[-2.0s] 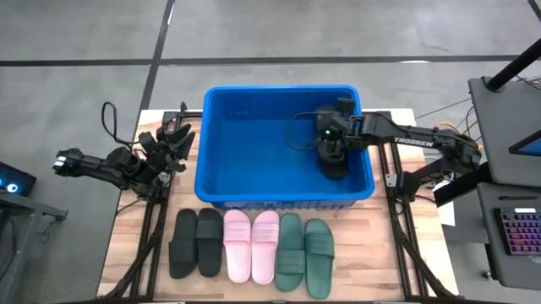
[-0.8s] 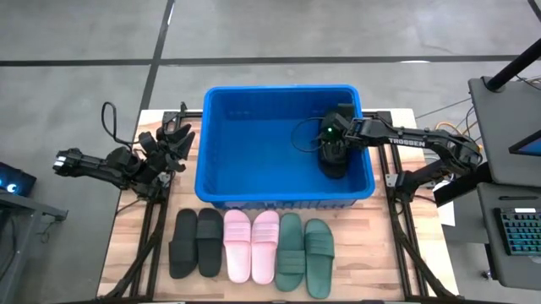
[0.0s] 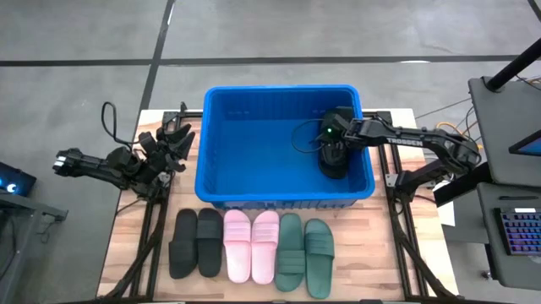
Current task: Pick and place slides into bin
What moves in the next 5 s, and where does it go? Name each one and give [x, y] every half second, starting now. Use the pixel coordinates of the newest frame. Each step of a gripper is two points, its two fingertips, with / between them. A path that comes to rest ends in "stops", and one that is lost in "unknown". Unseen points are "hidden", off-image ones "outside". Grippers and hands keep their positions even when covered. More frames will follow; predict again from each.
robot's right gripper: [334, 130]/[335, 128] [336, 129]/[337, 124] [339, 133]/[340, 128] [335, 129]/[337, 123] [331, 130]/[334, 123] [317, 131]/[319, 124] [326, 170]/[324, 161] [337, 215]/[333, 205] [320, 250]/[319, 240] [316, 267]/[318, 253] [318, 263]/[320, 252]

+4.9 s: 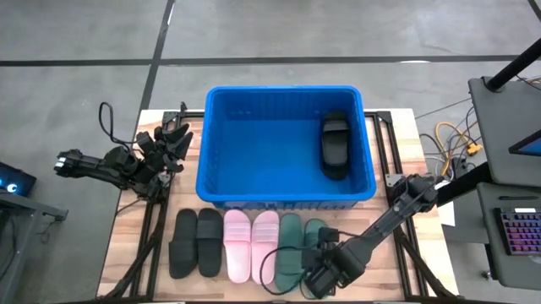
green slide: [319, 257] [319, 257] [319, 257] [319, 257] [317, 256] [317, 254] [318, 253] [319, 255] [313, 256] [304, 244] [299, 197]
robot's right gripper: [317, 267]/[318, 256] [318, 259]/[319, 250] [318, 261]/[318, 251] [318, 258]/[319, 249] [317, 251]/[318, 246] [319, 246]/[319, 245] [322, 245]/[322, 245] [324, 243]/[324, 243] [320, 244]/[320, 244] [308, 226]/[308, 226] [305, 180]/[305, 180]

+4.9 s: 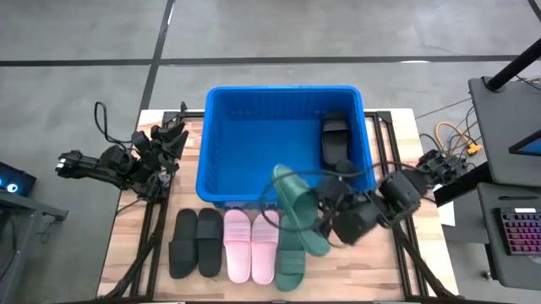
green slide: [299, 209] [300, 151] [306, 127] [306, 127] [305, 133] [304, 136] stops
robot's right gripper: [307, 190]/[307, 190] [307, 137]/[307, 137] [311, 108]/[311, 108] [307, 114]/[307, 114] [302, 123]/[302, 123] [302, 126]/[302, 126] [304, 125]/[304, 125] [305, 122]/[305, 122] [307, 127]/[307, 127] [308, 130]/[308, 130] [303, 128]/[303, 128]

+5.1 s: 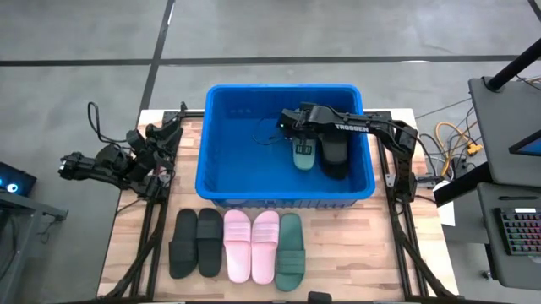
robot's right gripper: [303, 129]/[303, 129] [305, 131]/[305, 131] [305, 132]/[305, 132] [305, 134]/[305, 132] [300, 137]/[302, 130] [293, 129]/[296, 121] [294, 142]/[293, 134] [301, 198]/[299, 191] [306, 245]/[303, 239] [290, 263]/[288, 255] [281, 272]/[279, 263]

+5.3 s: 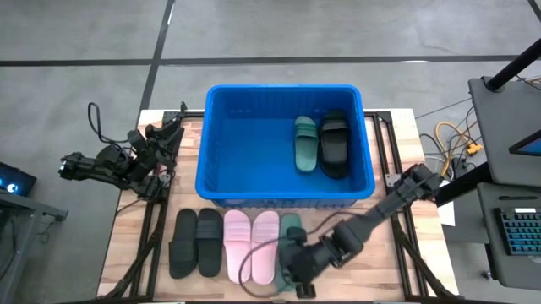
green slide: [290, 253] [290, 253] [290, 253] [290, 253] [290, 252] [292, 249] [293, 247] [294, 250] [295, 252] [295, 240] [293, 206]
robot's right gripper: [282, 276]/[281, 267] [283, 286]/[282, 276] [288, 279]/[287, 266] [290, 278]/[289, 267] [289, 274]/[288, 264] [291, 262]/[291, 257] [292, 256]/[292, 256] [294, 255]/[294, 254] [295, 254]/[295, 254] [300, 240]/[300, 240] [305, 206]/[306, 206]

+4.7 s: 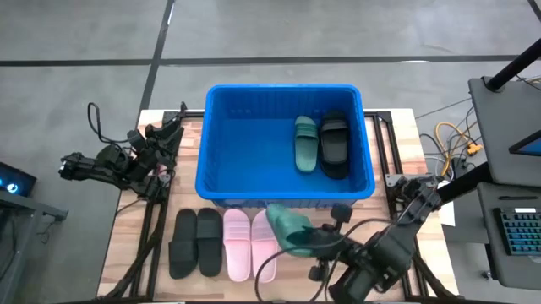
green slide: [295, 231] [292, 189] [297, 145] [257, 127] [266, 119] [291, 118] [308, 128] [308, 136] stops
robot's right gripper: [303, 227]/[303, 227] [306, 187]/[306, 187] [301, 140]/[301, 140] [261, 118]/[261, 118] [263, 106]/[263, 106] [300, 108]/[300, 108] [311, 118]/[311, 118] [309, 128]/[309, 128] [311, 131]/[311, 131] [308, 137]/[308, 137] [306, 139]/[306, 139]

